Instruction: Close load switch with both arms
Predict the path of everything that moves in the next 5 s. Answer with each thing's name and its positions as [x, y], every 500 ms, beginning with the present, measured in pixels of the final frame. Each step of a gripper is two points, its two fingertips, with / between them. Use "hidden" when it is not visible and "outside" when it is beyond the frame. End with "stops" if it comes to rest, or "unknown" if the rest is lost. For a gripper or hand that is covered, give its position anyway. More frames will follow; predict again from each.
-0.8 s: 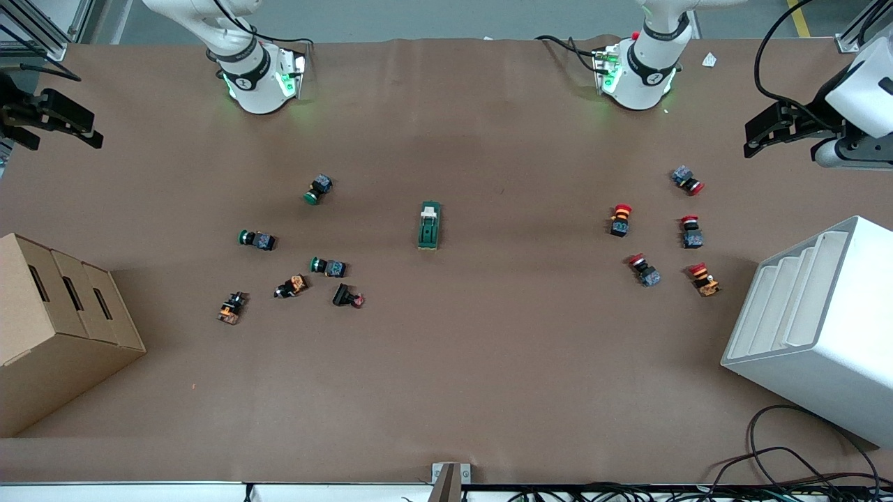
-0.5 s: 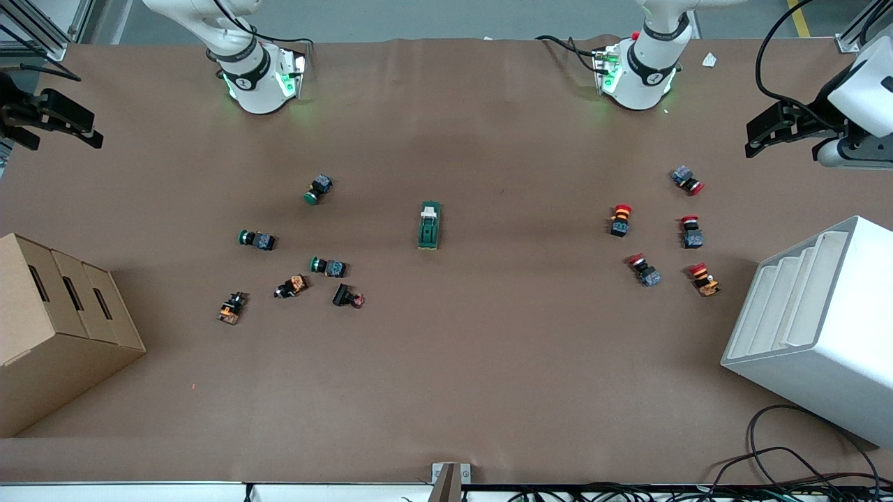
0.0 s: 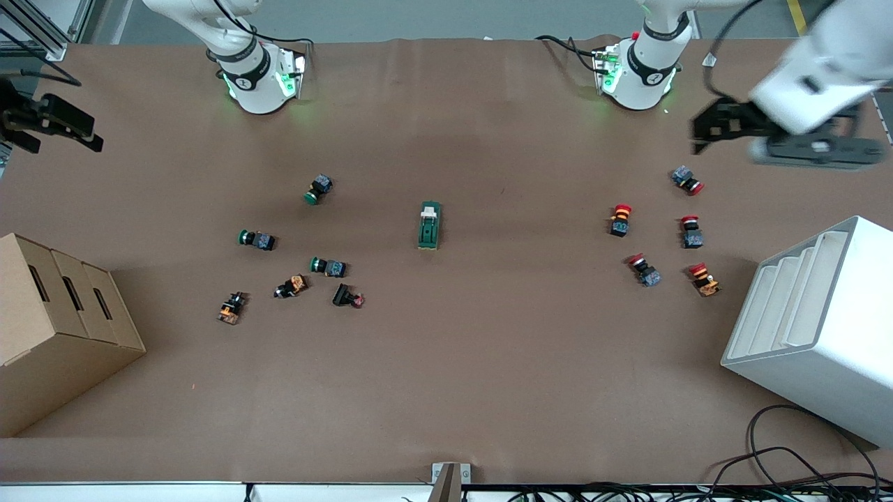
robot's left gripper: [696, 149]/[756, 154] [509, 150]/[560, 147] [427, 161]/[470, 151] [414, 156]/[450, 146] [415, 168]/[449, 161] [419, 181]/[452, 179] [419, 189]/[452, 190] stops
robot's right gripper: [42, 149]/[101, 148] [77, 209]/[129, 209] [123, 216]/[171, 226] [223, 223]/[262, 242] [321, 220]/[353, 241] [373, 209]/[403, 228] [403, 204]/[432, 222] [419, 203]/[447, 221] [429, 204]/[456, 222] [431, 206]/[456, 225] [431, 214]/[456, 236]

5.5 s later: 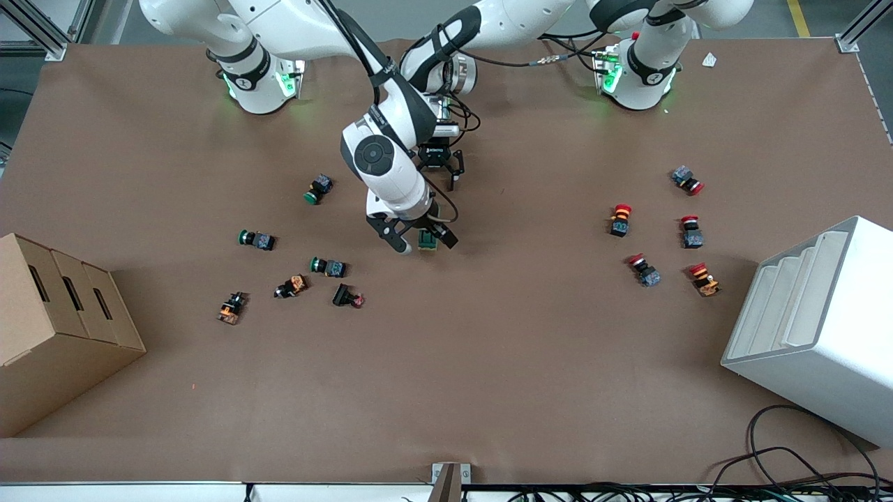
robot's left gripper: [419, 191]/[451, 191] [419, 191]/[451, 191] [419, 191]/[451, 191] [419, 191]/[451, 191] [419, 191]/[451, 190] [408, 194]/[442, 186] [418, 213]/[459, 203] [506, 250]/[556, 240] [635, 265]/[692, 255] [736, 218]/[796, 212] [768, 161]/[831, 160]
robot's right gripper: [426, 222]/[451, 244] [427, 231]/[451, 253] [422, 246]/[446, 268] [385, 263]/[414, 282] [250, 265]/[292, 272] [119, 233]/[169, 234] [82, 223]/[136, 224] [97, 224]/[149, 225] [82, 223]/[136, 221] [54, 185]/[110, 185] [49, 149]/[106, 150]

